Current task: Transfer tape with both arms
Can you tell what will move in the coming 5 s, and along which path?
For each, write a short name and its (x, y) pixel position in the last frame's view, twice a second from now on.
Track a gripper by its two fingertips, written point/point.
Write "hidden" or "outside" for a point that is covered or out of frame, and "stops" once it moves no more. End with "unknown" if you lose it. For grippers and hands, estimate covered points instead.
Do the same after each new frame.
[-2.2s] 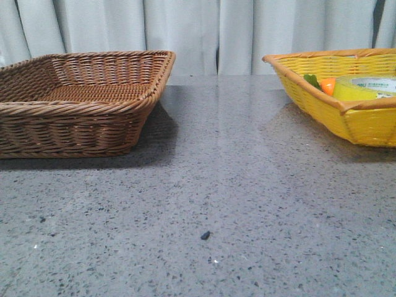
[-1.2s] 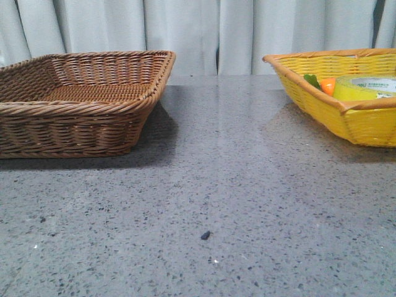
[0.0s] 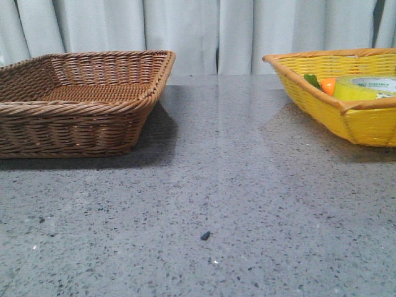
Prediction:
yellow tape roll: (383, 106) (383, 106) (383, 106) (383, 106) (383, 106) (383, 106) (387, 106) (392, 107) (362, 109) (311, 110) (259, 111)
robot's right gripper: outside outside outside outside outside outside (363, 109)/(392, 107) (371, 115)/(380, 114) (356, 59)/(364, 59) (242, 45)/(249, 45) (212, 110)/(219, 108)

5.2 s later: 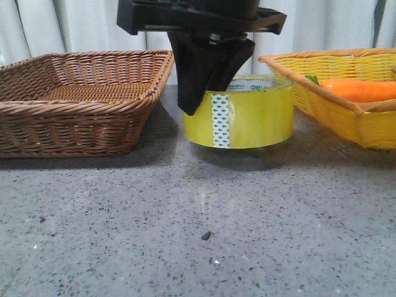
yellow tape roll: (238, 112) (241, 132) (241, 132) (241, 132) (241, 132) (238, 126) (233, 111) (227, 96) (201, 85) (144, 80) (87, 75)
robot's left gripper: outside outside outside outside (211, 56)/(246, 60) (264, 124)/(300, 136) (279, 148)/(297, 156) (280, 146)/(293, 151) (252, 52)/(263, 53) (135, 37)/(144, 38) (126, 92)/(135, 95)
robot's right gripper: (215, 118)/(222, 116) (215, 116)/(236, 108) outside outside stops

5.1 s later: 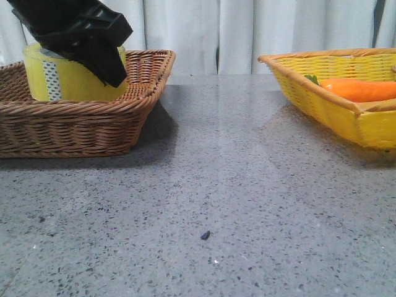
yellow tape roll: (75, 74) (84, 90) (89, 100) stops
robot's left gripper: (127, 92)/(136, 95) (122, 83)/(143, 89) outside outside stops

